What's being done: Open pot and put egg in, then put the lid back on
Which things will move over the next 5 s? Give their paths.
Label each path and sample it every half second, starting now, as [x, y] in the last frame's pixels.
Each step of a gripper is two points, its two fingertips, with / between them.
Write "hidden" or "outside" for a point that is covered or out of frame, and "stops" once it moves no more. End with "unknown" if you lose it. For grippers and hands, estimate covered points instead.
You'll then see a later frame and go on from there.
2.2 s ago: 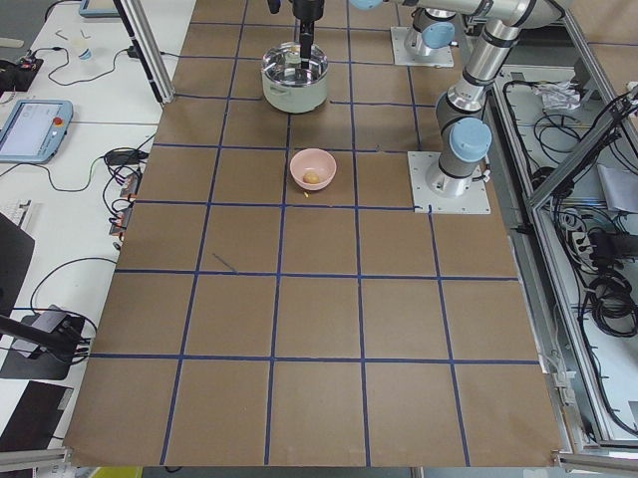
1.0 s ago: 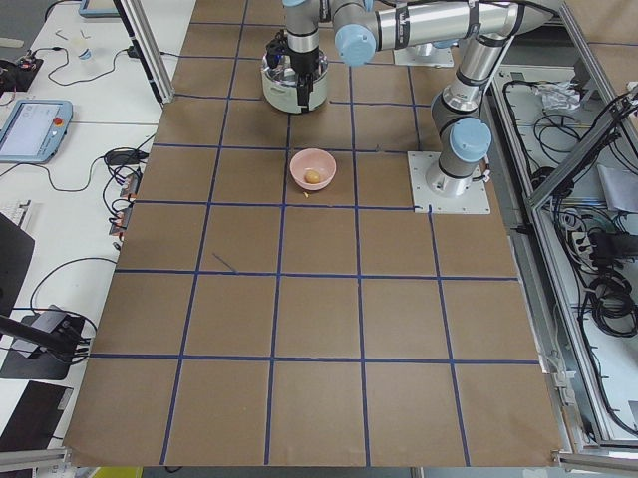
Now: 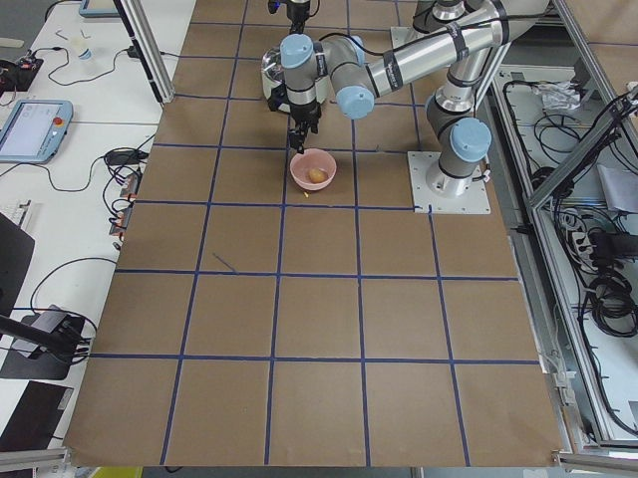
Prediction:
glass pot lid: [295, 63] [295, 63] [295, 63] [295, 58] [294, 47] [293, 28] [291, 10] [290, 3] stops
robot's left gripper: [302, 152]/[314, 133] [306, 171]/[320, 154] [306, 175]/[322, 160] [306, 177]/[323, 163] [304, 178]/[321, 164] [306, 179]/[323, 164] [307, 180]/[323, 166] [308, 180]/[322, 168] [309, 180]/[321, 169] stops
robot's right gripper: [294, 58]/[299, 44] [292, 60]/[297, 48] [291, 62]/[296, 52] [293, 61]/[296, 54] [292, 50]/[295, 42] [291, 19]/[293, 13] [289, 3]/outside outside stops

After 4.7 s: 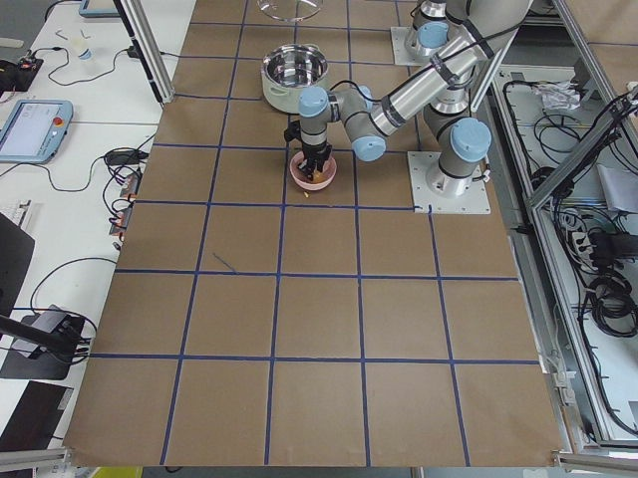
brown egg: [316, 175] [311, 170] [302, 156] [288, 124] [286, 105] [285, 86] [284, 68] [283, 72] hidden hidden hidden
robot's left gripper: [312, 180]/[319, 173] [308, 178]/[316, 170] [296, 161]/[304, 154] [282, 128]/[289, 120] [277, 88]/[282, 80] [281, 67]/[284, 59] [280, 69]/[282, 60] [277, 76]/[279, 68] [278, 80]/[280, 72] [279, 84]/[281, 76] [278, 83]/[281, 71]

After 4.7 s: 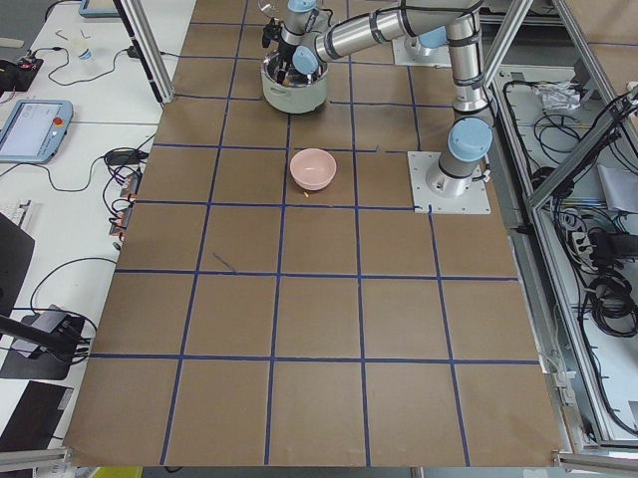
glass pot lid: [290, 1] [290, 1] [290, 2] [290, 9] [292, 33] [293, 57] [293, 59] stops
robot's left gripper: [279, 84]/[281, 75] [276, 78]/[280, 64] [278, 70]/[282, 55] [286, 80]/[288, 64] [296, 88]/[297, 71] [301, 80]/[301, 61] stops
robot's right gripper: outside outside [294, 0]/outside [296, 12]/[298, 6] [293, 30]/[295, 24] [291, 50]/[293, 44] [292, 60]/[294, 53] stops

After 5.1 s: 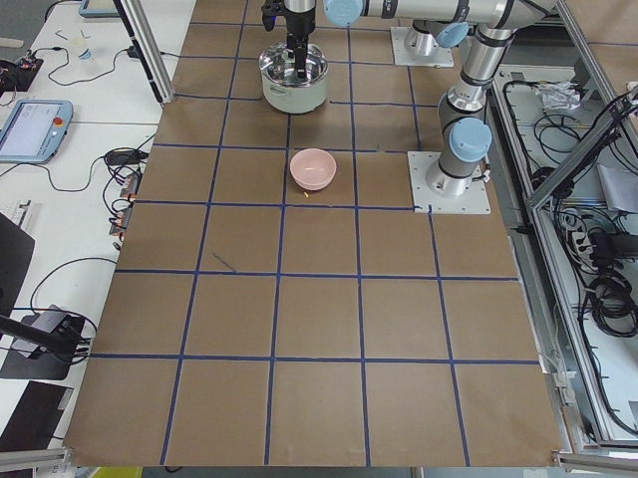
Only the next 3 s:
robot's right gripper: [291, 59]/[293, 52] [291, 59]/[293, 52] [290, 59]/[293, 51] [287, 56]/[290, 48] [274, 42]/[277, 35] [277, 11]/[283, 2] outside

